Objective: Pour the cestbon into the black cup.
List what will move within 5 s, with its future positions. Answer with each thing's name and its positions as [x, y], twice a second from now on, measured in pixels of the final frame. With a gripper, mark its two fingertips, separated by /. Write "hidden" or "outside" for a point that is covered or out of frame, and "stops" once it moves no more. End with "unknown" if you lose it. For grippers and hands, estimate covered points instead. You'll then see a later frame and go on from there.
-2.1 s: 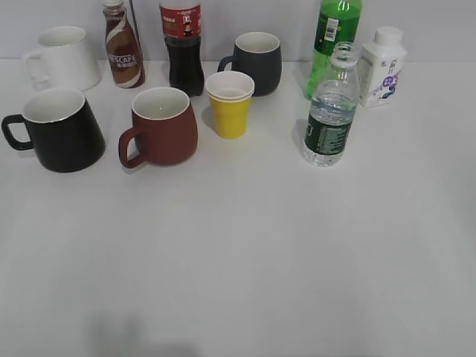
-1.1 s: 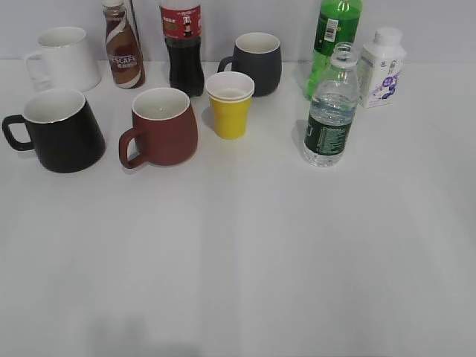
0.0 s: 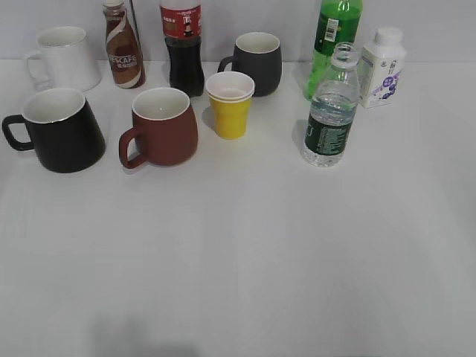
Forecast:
black mug with white interior: [57, 130] [57, 130] [57, 130] [57, 130] [57, 130] [57, 130] [37, 77] [23, 40] [26, 48] [30, 52] [55, 72]
clear water bottle with green label: [331, 107] [331, 107] [331, 107] [331, 107] [331, 107] [331, 107] [331, 107] [331, 107] [331, 107] [331, 107] [326, 96]
robot's left gripper: outside outside outside/[0, 136] outside/[13, 142] outside/[22, 126] [20, 121]/[23, 121] outside outside outside outside outside
robot's right gripper: outside outside outside outside outside outside outside outside [348, 114]/[393, 104] [319, 135]/[359, 127] [303, 122]/[331, 119]

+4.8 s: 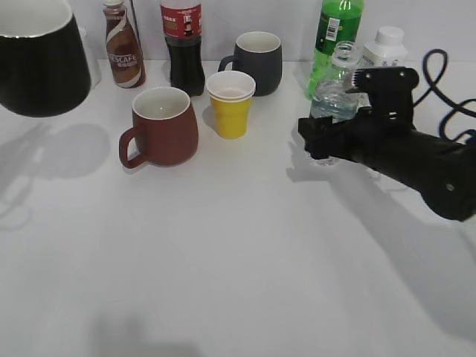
black mug with white interior: [33, 55] [102, 108] [161, 148] [180, 163] [196, 176] [196, 176] [196, 176] [192, 162] [123, 96] [60, 83] [60, 116]
clear water bottle with green label: [332, 106] [314, 75] [283, 46] [269, 62] [271, 60] [266, 46] [263, 36] [254, 35] [261, 17] [316, 49] [331, 68]
robot's left gripper: outside [60, 61]/[63, 62] [144, 109]/[146, 110] [161, 115]/[163, 117] [174, 120]/[176, 122] [174, 120]/[176, 122] [174, 120]/[176, 122] [172, 112]/[174, 114] [101, 61]/[103, 61] [6, 53]/[8, 53] [29, 113]/[31, 113]
robot's right gripper: [303, 126]/[340, 122] [284, 119]/[309, 104] [254, 76]/[268, 36] [263, 81]/[264, 38] [269, 76]/[263, 34] [268, 44]/outside [264, 31]/outside [255, 54]/[260, 7] [228, 29]/[256, 4] [295, 51]/[325, 43] [298, 87]/[327, 80]

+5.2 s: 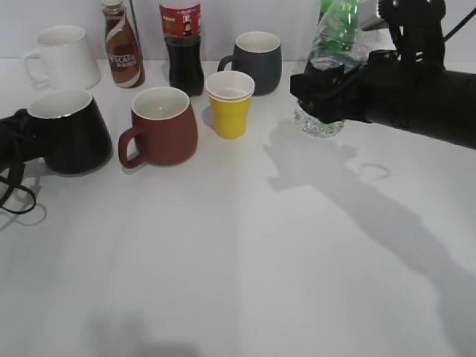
clear water bottle with green label: [332, 72] [332, 72] [333, 69] [345, 68] [348, 85] [335, 106] [333, 108] stops
robot's left gripper: [32, 118]/[34, 118] [28, 118]/[41, 118] [18, 121]/[34, 121] [3, 135]/[20, 135] outside/[2, 131] outside outside/[4, 120] outside outside stops
robot's right gripper: [297, 84]/[325, 77] [296, 83]/[325, 76] [296, 83]/[325, 76] [318, 69]/[349, 62] [313, 113]/[340, 106] [306, 126]/[332, 117] [302, 121]/[336, 110] [331, 25]/[377, 9] outside outside outside

